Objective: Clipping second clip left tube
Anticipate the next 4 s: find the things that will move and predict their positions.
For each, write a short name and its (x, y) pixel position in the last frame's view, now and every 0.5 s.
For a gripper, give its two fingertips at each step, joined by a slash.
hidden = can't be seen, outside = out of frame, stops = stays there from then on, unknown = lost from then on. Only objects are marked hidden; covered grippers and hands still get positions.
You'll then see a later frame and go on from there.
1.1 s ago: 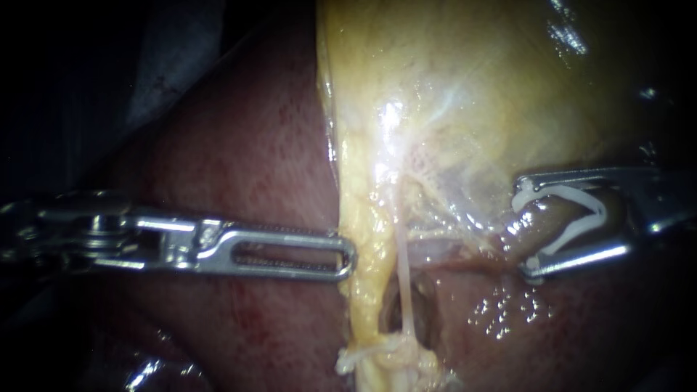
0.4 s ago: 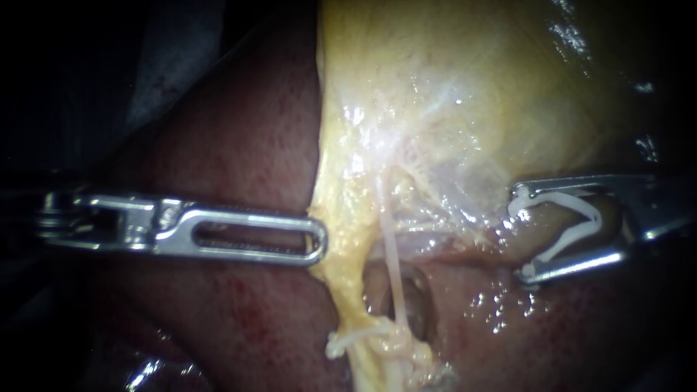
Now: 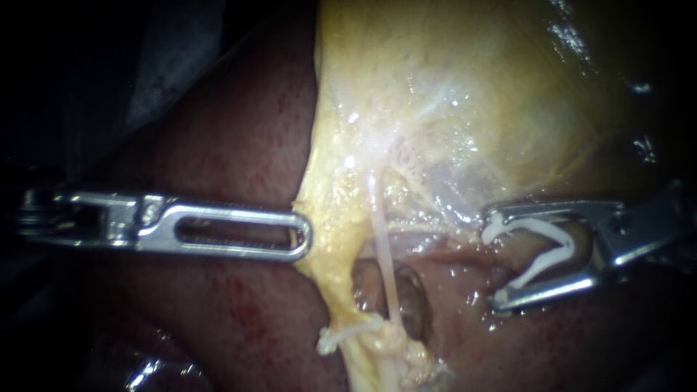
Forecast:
white surgical clip: (529, 254) (441, 292) (396, 305) (383, 304) (354, 317) (339, 324) (337, 323) (336, 320) (335, 317)
left gripper: (311, 237)/(304, 232) (308, 240)/(302, 234) (311, 245)/(305, 240) (314, 247)/(306, 241) (315, 249)/(308, 242) (316, 249)/(309, 243) (317, 249)/(311, 244) (320, 250)/(313, 245) (322, 252)/(316, 246)
right gripper: (487, 216)/(493, 306) (403, 264)/(400, 344) (362, 280)/(357, 356) (351, 278)/(342, 348) (323, 293)/(316, 360) (307, 306)/(303, 363) (306, 309)/(302, 356) (306, 313)/(304, 346) (306, 318)/(305, 335)

